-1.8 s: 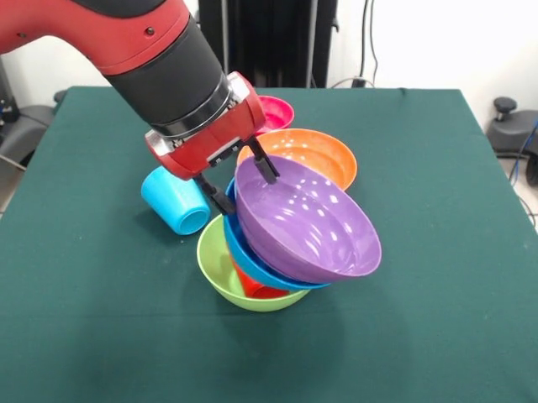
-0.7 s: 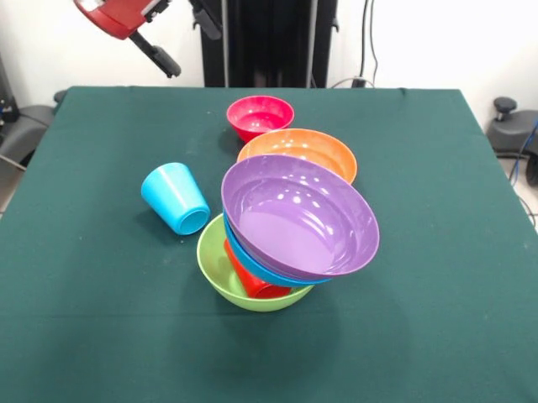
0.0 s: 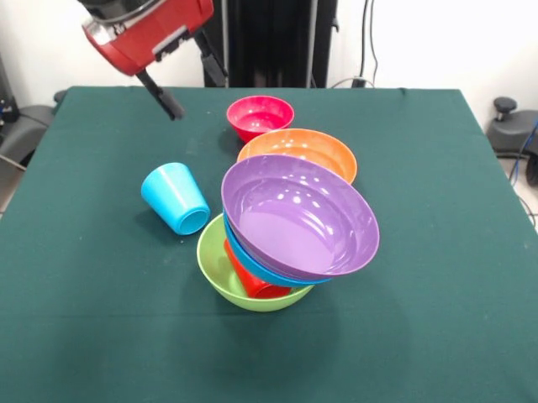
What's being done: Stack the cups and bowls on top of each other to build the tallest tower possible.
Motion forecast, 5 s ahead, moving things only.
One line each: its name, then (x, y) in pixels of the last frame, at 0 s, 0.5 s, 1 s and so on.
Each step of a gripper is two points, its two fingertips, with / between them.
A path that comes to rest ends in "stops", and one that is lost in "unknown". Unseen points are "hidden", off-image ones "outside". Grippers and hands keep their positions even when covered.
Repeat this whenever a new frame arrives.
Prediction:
light blue cup: (175, 198) (175, 198) (175, 198) (175, 198) (175, 198) (175, 198) (175, 198) (175, 198) (178, 200) (178, 203) (173, 211)
gripper: (220, 86)/(187, 112) (212, 131)/(179, 154) (208, 167)/(176, 188) (210, 179)/(179, 199) (219, 169)/(192, 189) (211, 135)/(187, 153) (186, 121)/(163, 138) (173, 133)/(151, 148) (190, 169)/(169, 184) (199, 183)/(179, 199) (193, 189)/(175, 202)

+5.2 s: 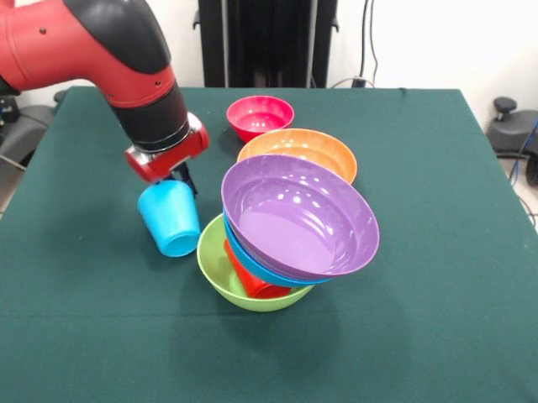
purple bowl: (300, 217) (313, 227) (378, 292) hidden hidden hidden hidden hidden hidden hidden hidden
blue bowl: (291, 228) (302, 236) (354, 291) (384, 310) (379, 298) (394, 301) (428, 305) (451, 306) stops
green bowl: (261, 259) (267, 259) (292, 275) (287, 269) (259, 266) (258, 321) (257, 343) (249, 349) (226, 346) (190, 337) (181, 329)
red cup: (257, 266) (263, 268) (293, 283) (287, 278) (253, 272) (270, 330) (268, 357) (255, 367) (232, 365) (193, 356) (187, 343)
light blue cup: (170, 217) (180, 229) (195, 243) (198, 252) (169, 258) (118, 246) (102, 234) (99, 228) (100, 229) (102, 232) (103, 233)
gripper: (191, 199)/(191, 199) (218, 212)/(218, 212) (237, 213)/(237, 213) (231, 210)/(231, 210) (230, 211)/(230, 211) (225, 347)/(225, 347) (297, 399)/(297, 399) (224, 394)/(224, 394) (222, 394)/(222, 394) (172, 383)/(172, 383) (186, 348)/(186, 348)

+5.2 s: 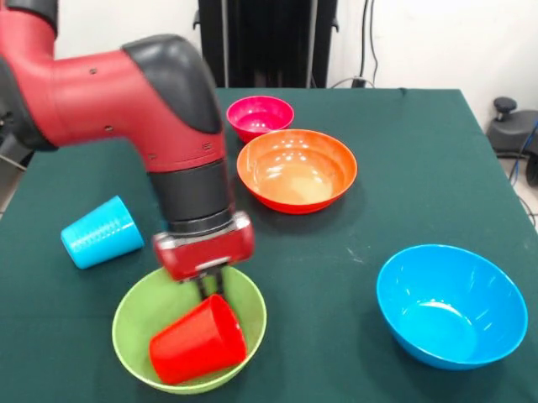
blue bowl: (451, 306) (451, 306) (451, 306) (451, 306) (451, 306) (451, 306) (451, 306) (451, 306) (443, 303) (439, 294) (432, 287)
green bowl: (189, 329) (254, 290) (272, 281) (273, 281) (273, 281) (273, 281) (273, 281) (273, 281) (273, 281) (267, 279) (263, 278)
red cup: (199, 341) (252, 304) (271, 293) (273, 287) (272, 288) (271, 291) (272, 285) (272, 288) (272, 291) (267, 287) (263, 286)
gripper: (228, 319)/(228, 319) (307, 273)/(307, 273) (324, 256)/(324, 256) (320, 218)/(320, 218) (312, 186)/(312, 186) (344, 202)/(344, 202) (434, 219)/(402, 238) (473, 252)/(442, 272) (410, 279)/(380, 296) (375, 291)/(346, 306) (372, 303)/(342, 317)

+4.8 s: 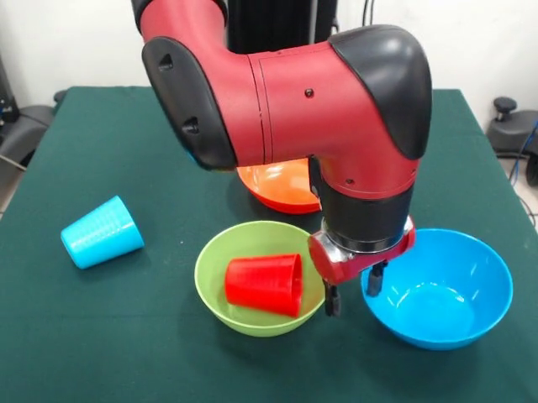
blue bowl: (437, 289) (429, 284) (433, 283) (432, 283) (433, 283) (433, 283) (433, 282) (438, 281) (448, 283) (446, 284) (437, 275)
gripper: (373, 298)/(343, 312) (370, 309)/(339, 323) (384, 308)/(351, 323) (403, 293)/(369, 309) (411, 285)/(377, 301) (411, 286)/(378, 302) (413, 297)/(381, 312) (401, 309)/(388, 315) (399, 312)/(399, 312) (398, 313)/(398, 313) (380, 304)/(380, 304)

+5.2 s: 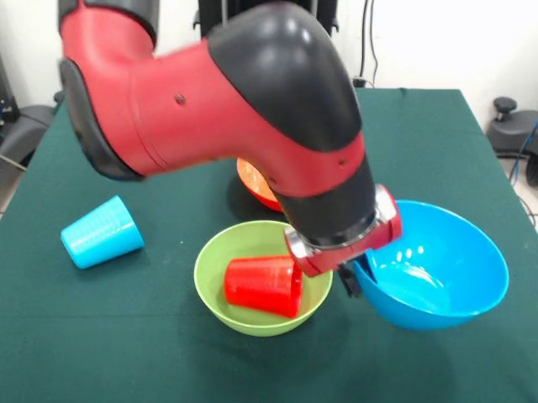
blue bowl: (429, 264) (391, 243) (361, 244) (359, 242) (354, 242) (350, 243) (329, 235) (298, 225) (276, 219) stops
gripper: (375, 298)/(375, 298) (335, 271)/(335, 271) (302, 270)/(302, 270) (296, 267)/(296, 267) (297, 266)/(297, 266) (292, 269)/(292, 269) (282, 263)/(282, 263) (250, 253)/(250, 253) (227, 246)/(227, 246) (221, 244)/(221, 244) (221, 244)/(221, 244)

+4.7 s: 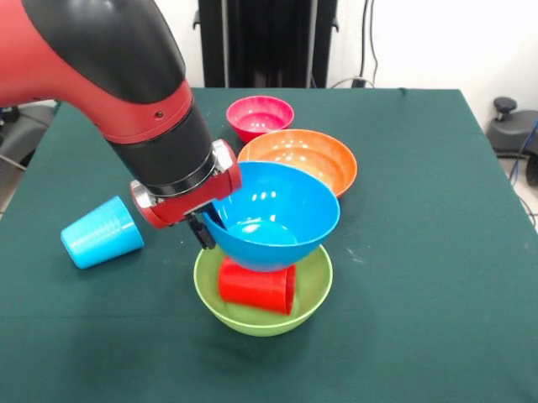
blue bowl: (271, 217) (277, 219) (308, 242) (308, 243) (274, 225) (224, 221) (223, 219) (227, 217) (232, 214) (247, 208) (251, 212)
red cup: (258, 283) (257, 284) (261, 290) (277, 287) (266, 286) (272, 285) (273, 284) (274, 283) (274, 283) (269, 285) (259, 285)
gripper: (220, 243)/(220, 243) (229, 247)/(229, 247) (254, 270)/(254, 270) (255, 273)/(255, 273) (220, 249)/(220, 249) (190, 220)/(157, 235) (195, 214)/(162, 229) (201, 211)/(168, 227) (205, 214)/(171, 230) (191, 225)/(191, 225) (197, 225)/(190, 228)

